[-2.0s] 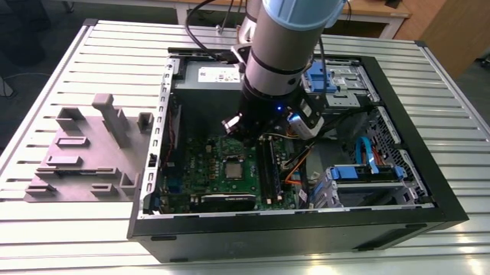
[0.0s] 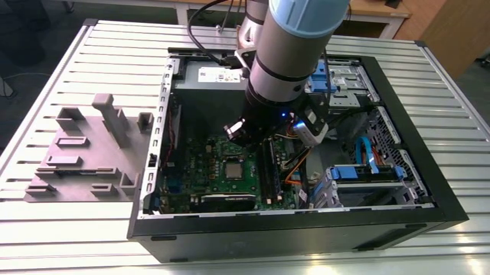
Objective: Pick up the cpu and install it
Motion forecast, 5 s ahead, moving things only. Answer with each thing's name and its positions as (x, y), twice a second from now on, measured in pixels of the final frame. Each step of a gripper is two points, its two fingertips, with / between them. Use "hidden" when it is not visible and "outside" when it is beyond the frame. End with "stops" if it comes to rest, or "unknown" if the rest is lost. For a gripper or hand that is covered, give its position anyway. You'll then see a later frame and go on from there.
metal CPU socket retention plate: (233, 150) (233, 150) (233, 150) (233, 150) (233, 150) (233, 151) (233, 154) (233, 158) (233, 163) (233, 167) (234, 172)

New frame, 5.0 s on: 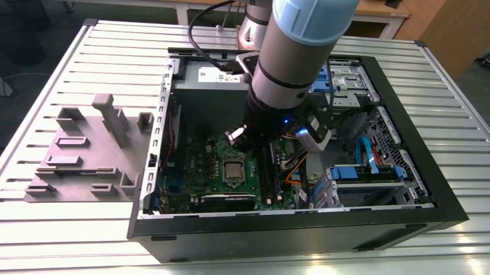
gripper: (254, 156)/(254, 156) (254, 156)/(254, 156) (254, 155)/(254, 155) (254, 155)/(254, 155) (254, 154)/(254, 154) (254, 152)/(254, 152) (254, 151)/(254, 151) (254, 154)/(253, 154) (252, 159)/(252, 159) (249, 161)/(249, 161) (245, 161)/(245, 161)

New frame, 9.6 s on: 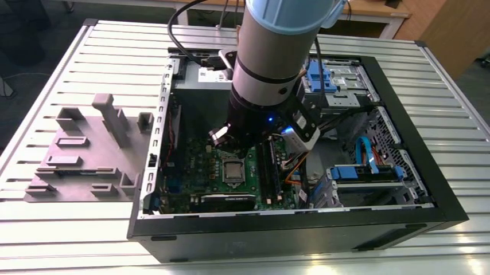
gripper: (243, 157)/(243, 157) (243, 157)/(243, 157) (243, 156)/(243, 156) (243, 156)/(243, 156) (243, 156)/(243, 156) (244, 155)/(243, 155) (244, 154)/(243, 154) (244, 150)/(244, 150) (244, 142)/(244, 142) (244, 137)/(244, 137) (244, 133)/(244, 133)

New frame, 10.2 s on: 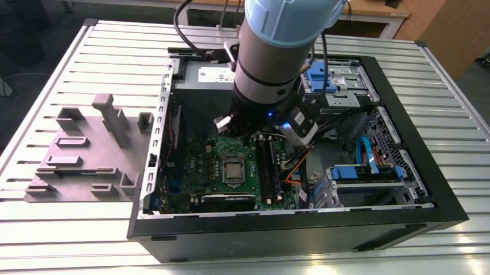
gripper: (247, 141)/(247, 141) (247, 143)/(247, 143) (249, 144)/(249, 144) (249, 146)/(249, 146) (250, 148)/(250, 148) (250, 149)/(250, 149) (250, 149)/(250, 149) (250, 150)/(250, 150) (250, 152)/(250, 152) stops

